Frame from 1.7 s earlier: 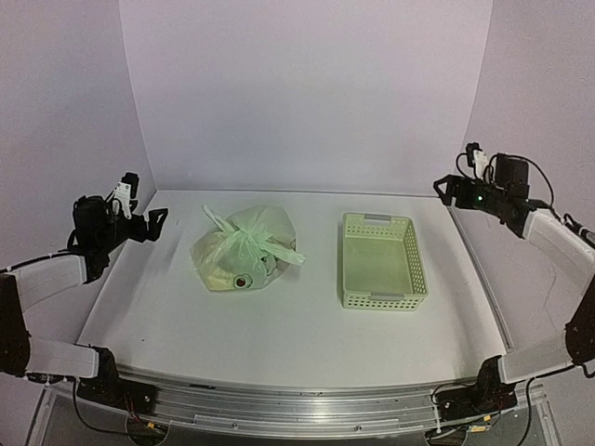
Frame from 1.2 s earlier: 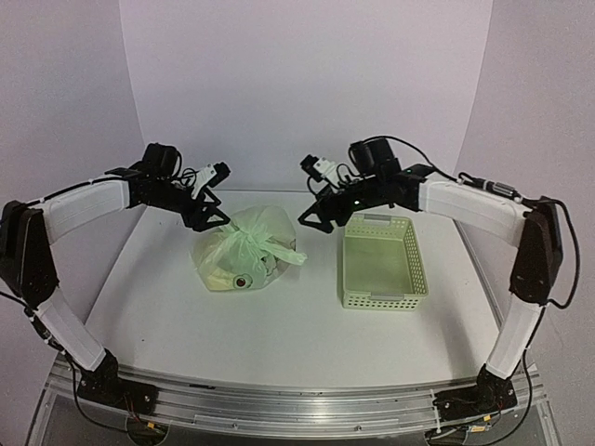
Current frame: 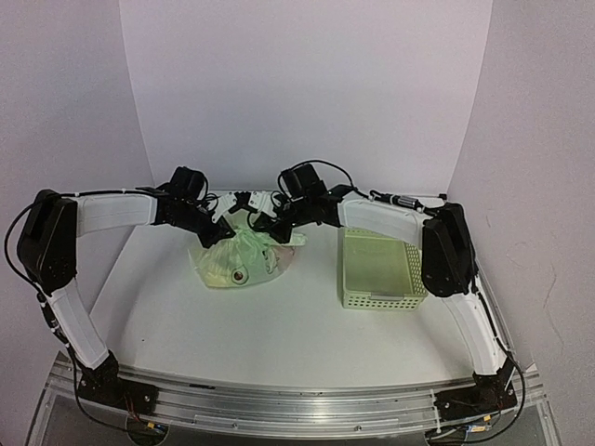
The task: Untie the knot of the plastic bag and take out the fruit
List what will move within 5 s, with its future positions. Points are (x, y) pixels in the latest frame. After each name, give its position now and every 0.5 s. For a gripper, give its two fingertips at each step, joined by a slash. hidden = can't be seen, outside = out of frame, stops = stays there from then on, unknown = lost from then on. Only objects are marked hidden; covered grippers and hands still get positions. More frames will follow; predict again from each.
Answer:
light green plastic bag: (244, 249) (242, 244) (239, 257) (236, 264) (237, 266) (241, 247) (241, 235) (240, 239) (242, 259) (243, 261) (237, 264)
orange-brown fruit: hidden hidden hidden hidden hidden hidden hidden hidden (213, 263) (210, 268) (199, 279)
robot's left gripper: (232, 235)/(233, 235) (206, 212)/(207, 212) (188, 230)/(188, 231) (191, 200)/(189, 228) (238, 216)/(244, 237) (238, 232)/(239, 232) (215, 107)/(215, 108) (202, 222)/(203, 224) (166, 225)/(178, 260) (255, 188)/(262, 209) (242, 265)/(244, 291)
robot's right gripper: (256, 229)/(257, 229) (292, 224)/(292, 224) (311, 252)/(311, 252) (295, 248)/(316, 223) (246, 284)/(259, 248) (263, 247)/(263, 247) (294, 120)/(294, 120) (293, 237)/(293, 237) (296, 248)/(297, 248) (289, 266)/(292, 264) (288, 263)/(291, 260)

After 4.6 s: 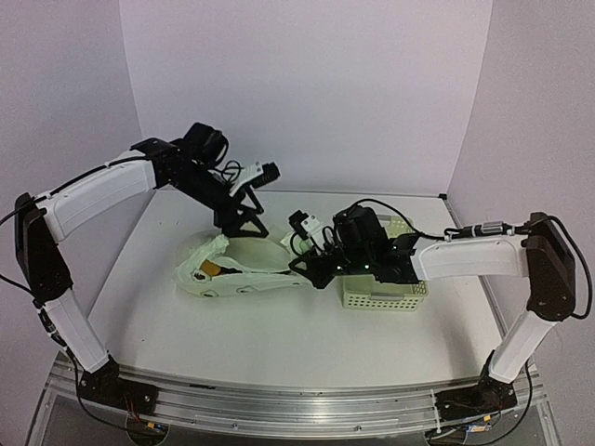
light green plastic bag: (244, 261) (236, 265) (239, 263) (256, 263) (252, 243) (246, 233) (240, 237) (250, 246) (249, 248) (248, 252) (252, 257)
green pear: hidden (264, 279) (261, 273) hidden hidden hidden hidden (269, 266) hidden hidden hidden
yellow pear: hidden hidden hidden (277, 254) hidden hidden (257, 242) (257, 247) hidden (256, 248) (258, 247)
orange-brown fruit: (210, 269) (197, 281) hidden hidden hidden hidden (227, 238) (223, 257) (225, 258) (222, 257) (227, 257)
yellow banana bunch: hidden hidden hidden (221, 263) hidden hidden (226, 234) (220, 257) (219, 259) (220, 262) (222, 265)
dark purple grapes: hidden hidden hidden (248, 257) hidden hidden (247, 233) (238, 245) (237, 247) (235, 245) (240, 248)
red fruit: hidden (284, 274) (283, 272) hidden hidden hidden hidden hidden hidden (292, 256) hidden
yellow oblong fruit: hidden hidden hidden (298, 265) hidden hidden hidden (271, 249) hidden (276, 250) (275, 249)
robot's left gripper: (260, 211)/(265, 233) (240, 264)/(242, 291) (230, 266)/(231, 270) (238, 221)/(238, 222) (227, 152)/(228, 153) (238, 161)/(238, 162) (233, 189)/(233, 189) (232, 214)/(233, 215) (236, 214)/(236, 215) (237, 217)/(237, 217) (236, 222)/(237, 222)
robot's right gripper: (291, 266)/(294, 264) (287, 263)/(291, 260) (291, 263)/(296, 259) (281, 233)/(301, 208) (235, 214)/(249, 195) (197, 227)/(202, 221) (272, 240)/(280, 236) (296, 253)/(310, 237) (238, 248)/(245, 239) (237, 277)/(239, 274) (267, 320)/(270, 316)

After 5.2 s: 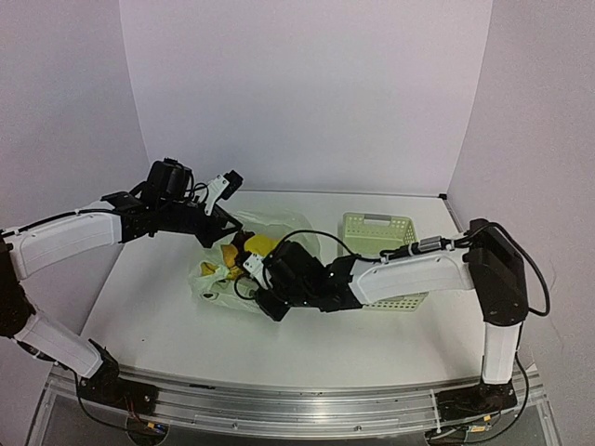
green pear: hidden (266, 272) (264, 272) hidden hidden (293, 188) (320, 215) (357, 253) hidden hidden (365, 263)
yellow pear: (259, 247) (258, 250) (259, 256) hidden hidden (276, 278) stops
yellow oblong fruit: (274, 248) hidden hidden (266, 239) (271, 241) (276, 244) (276, 244) (275, 244) hidden hidden (274, 244)
robot's right gripper: (256, 296)/(263, 289) (250, 264)/(263, 248) (265, 282)/(279, 259) (271, 272)/(281, 257) (258, 265)/(271, 247) (254, 224)/(270, 209) (368, 210)/(388, 211) (361, 242)/(393, 237) (254, 254)/(271, 231) (247, 266)/(263, 253) (259, 273)/(278, 263)

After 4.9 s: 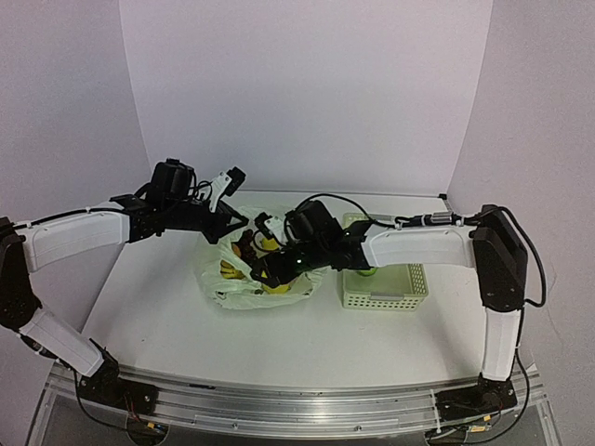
yellow pear: (275, 281) (280, 270) (277, 275) (274, 277) (272, 270) (271, 240) (336, 186) (396, 228) (394, 236) hidden (367, 235)
robot's left gripper: (245, 222)/(245, 222) (245, 226)/(245, 227) (250, 231)/(250, 231) (250, 233)/(250, 233) (249, 231)/(250, 231) (247, 227)/(248, 227) (248, 222)/(248, 223) (248, 218)/(249, 218) (249, 217)/(249, 218) (243, 224)/(244, 224) (232, 227)/(233, 227)
robot's right gripper: (254, 274)/(273, 263) (264, 262)/(283, 258) (261, 268)/(287, 252) (267, 282)/(285, 270) (272, 273)/(278, 269) (261, 241)/(268, 235) (357, 172)/(366, 171) (391, 228)/(399, 228) (367, 213)/(397, 210) (245, 252)/(258, 243) (246, 285)/(255, 278)

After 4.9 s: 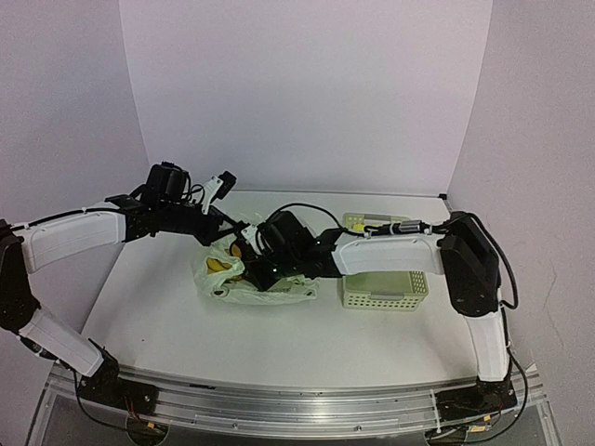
orange-brown fruit: (229, 257) (232, 263) (227, 251) (220, 253) (222, 251) (236, 234) (302, 193) hidden (393, 279) (371, 286) (371, 286)
dark purple grapes: (249, 258) hidden hidden hidden hidden (246, 259) (243, 254) (242, 251) stops
robot's left gripper: (237, 228)/(237, 228) (230, 239)/(230, 239) (226, 225)/(226, 225) (226, 219)/(227, 219) (226, 217)/(226, 217) (223, 213)/(223, 213) (225, 212)/(225, 212) (225, 211)/(225, 211) (225, 211)/(226, 212) (226, 214)/(226, 214) (227, 221)/(227, 221)
robot's right gripper: (244, 276)/(253, 269) (238, 291)/(258, 276) (222, 272)/(250, 252) (212, 263)/(239, 244) (221, 257)/(232, 248) (226, 241)/(239, 229) (249, 235)/(261, 222) (383, 203)/(401, 204) (384, 242)/(417, 242) (296, 229)/(315, 221) (229, 260)/(236, 256)

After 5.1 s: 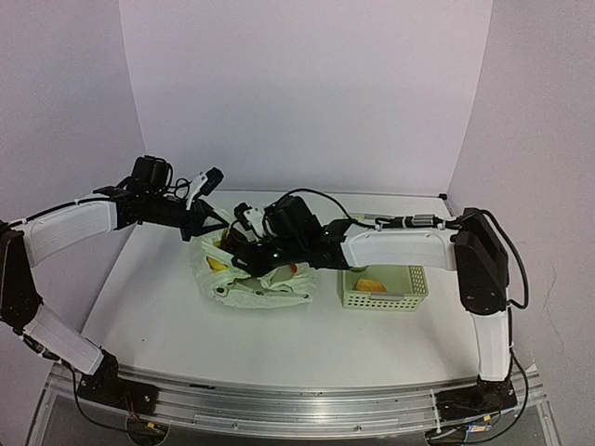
light green plastic bag: (252, 260) (253, 263) (254, 264) (250, 265) (244, 265) (241, 263) (248, 261) (261, 268) (269, 271) (270, 265) (270, 262)
yellow banana bunch: (224, 260) (225, 264) (224, 269) (222, 270) (222, 269) (224, 275) (231, 269) (232, 259) (233, 253) (268, 220) (355, 180)
dark purple grapes: (238, 249) (236, 251) (238, 252) (245, 260) (246, 264) hidden hidden hidden (268, 295) (262, 291) (262, 295)
robot's left gripper: (227, 223)/(227, 224) (226, 226)/(226, 226) (229, 228)/(229, 229) (227, 234)/(227, 234) (220, 244)/(221, 245) (224, 241)/(224, 241) (226, 233)/(226, 234) (227, 210)/(227, 210) (225, 208)/(225, 208) (220, 197)/(221, 198) (220, 197)/(220, 197)
robot's right gripper: (235, 261)/(243, 257) (239, 273)/(252, 264) (249, 278)/(259, 269) (229, 271)/(244, 254) (225, 274)/(234, 247) (232, 294)/(236, 274) (239, 281)/(240, 278) (247, 281)/(250, 276) (231, 270)/(233, 268) (240, 243)/(241, 241) (342, 189)/(344, 188)

